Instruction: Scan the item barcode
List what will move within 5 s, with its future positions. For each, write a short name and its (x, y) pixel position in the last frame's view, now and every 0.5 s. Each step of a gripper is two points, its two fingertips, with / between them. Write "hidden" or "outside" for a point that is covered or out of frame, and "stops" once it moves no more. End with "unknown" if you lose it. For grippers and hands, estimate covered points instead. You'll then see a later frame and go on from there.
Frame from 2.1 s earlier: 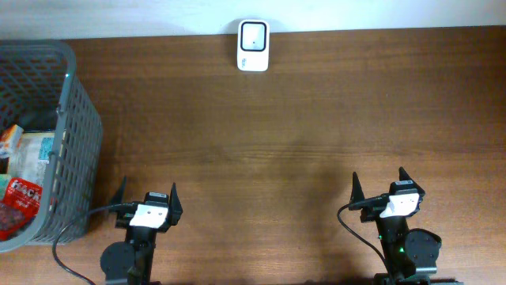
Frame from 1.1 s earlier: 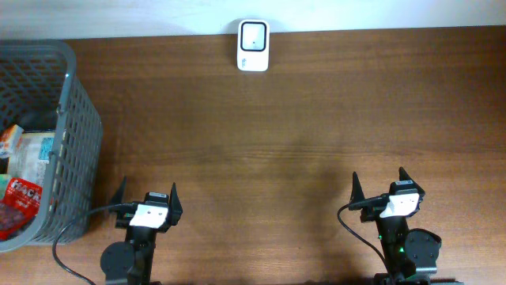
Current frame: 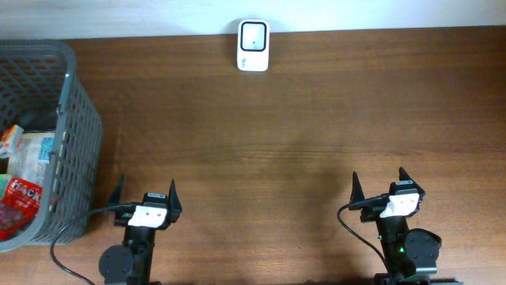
red Hacks candy bag: (13, 208) (13, 208) (13, 208) (13, 208) (13, 208) (14, 192) (16, 159) (17, 125) (104, 89) (180, 107) (212, 150)
teal tissue pack: (2, 187) (2, 187) (2, 187) hidden hidden hidden hidden hidden hidden (7, 173) (7, 173)
robot's left gripper: (125, 174)/(171, 180) (119, 129)/(169, 143) (119, 38)/(166, 59) outside/(17, 43) outside/(2, 145) (4, 198)/(15, 173) (16, 211)/(16, 211) outside (50, 33)/(50, 33) (192, 116)/(192, 116) (194, 118)/(232, 125)

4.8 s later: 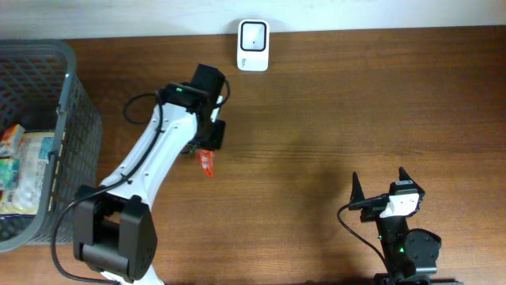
red Hacks candy bag: (206, 149) (219, 152) stops
orange tissue pack: (9, 140) (9, 140) (9, 140) (9, 140) hidden (13, 144) hidden hidden hidden hidden (279, 165)
robot's left gripper: (199, 139)/(215, 142) (125, 45)/(172, 39) outside outside/(10, 125) outside/(31, 128) (17, 142)/(32, 137) (19, 127)/(19, 127) (20, 26)/(20, 26) (232, 103)/(232, 103) (265, 141)/(293, 149) (142, 40)/(188, 30)

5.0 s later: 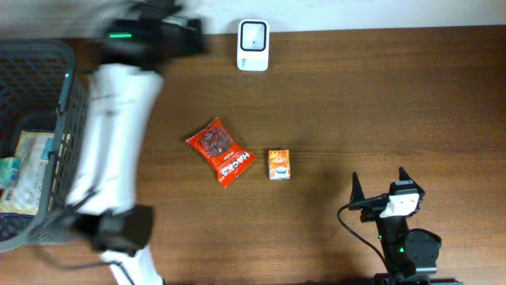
teal tissue pack: (7, 173) (7, 173) (7, 173) hidden hidden hidden (72, 50) hidden (263, 165) (262, 167) (260, 169)
robot's left gripper: (142, 40)/(188, 30) outside outside/(30, 153) outside/(16, 164) (11, 178)/(11, 178) (10, 93)/(10, 93) (123, 77)/(123, 77) (257, 142)/(257, 142) (243, 131)/(279, 140) (19, 78)/(70, 53) (5, 142)/(44, 120)

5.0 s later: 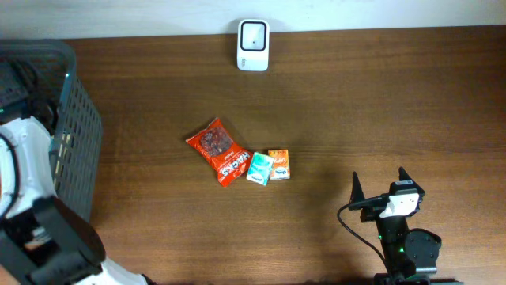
pale yellow snack bag: (29, 173) (29, 173) (29, 173) (29, 173) (29, 173) (29, 173) (28, 164) (28, 119) (63, 61) (196, 79) (289, 110)
robot's left gripper: (5, 142)/(44, 120) (21, 123)/(64, 121) (8, 124)/(54, 118) (20, 141)/(61, 137) (32, 154)/(72, 155) (29, 169)/(60, 171) (40, 168)/(40, 168) (11, 103)/(11, 103) (36, 39)/(37, 39) (214, 67)/(215, 67) (301, 101)/(302, 102)

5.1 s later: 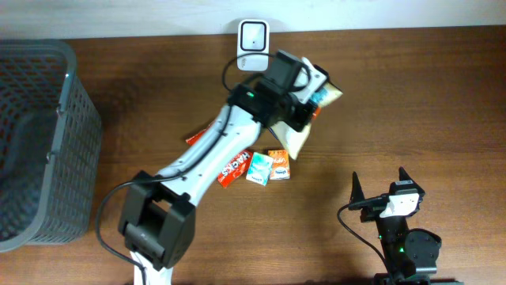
pale yellow snack bag: (304, 116) (313, 129) (314, 135) (315, 138) (315, 138) (315, 138) (314, 138) (310, 140) (331, 127) (358, 112) (336, 97)
robot's left gripper: (314, 107)/(314, 107) (319, 119)/(325, 119) (292, 107)/(327, 111) (142, 64)/(183, 57) (120, 67)/(160, 56) stops
robot's right gripper: (355, 173)/(397, 168) (355, 173)/(397, 168) (355, 173)/(397, 168) (356, 173)/(398, 168) (347, 170)/(388, 159) (320, 124)/(350, 118) (323, 125)/(344, 134) (314, 129)/(318, 131) (333, 129)/(333, 130) (367, 97)/(367, 97) (343, 80)/(344, 79)

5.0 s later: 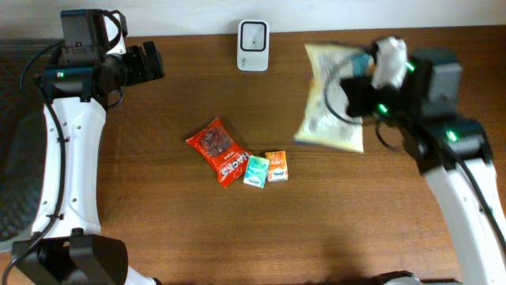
pale yellow snack bag: (336, 97) (281, 20) (255, 21) (244, 20) (252, 17) (277, 32) (319, 73) (367, 123) (405, 162) (407, 158) (407, 157)
robot's right gripper: (343, 80)/(344, 79) outside (236, 18)/(236, 17) (234, 18)/(234, 18) (239, 15)/(240, 14) (261, 6)/(262, 6) (398, 94)/(398, 94) (416, 153)/(418, 155) (409, 132)/(430, 150) (300, 136)/(323, 135) (271, 171)/(289, 167)

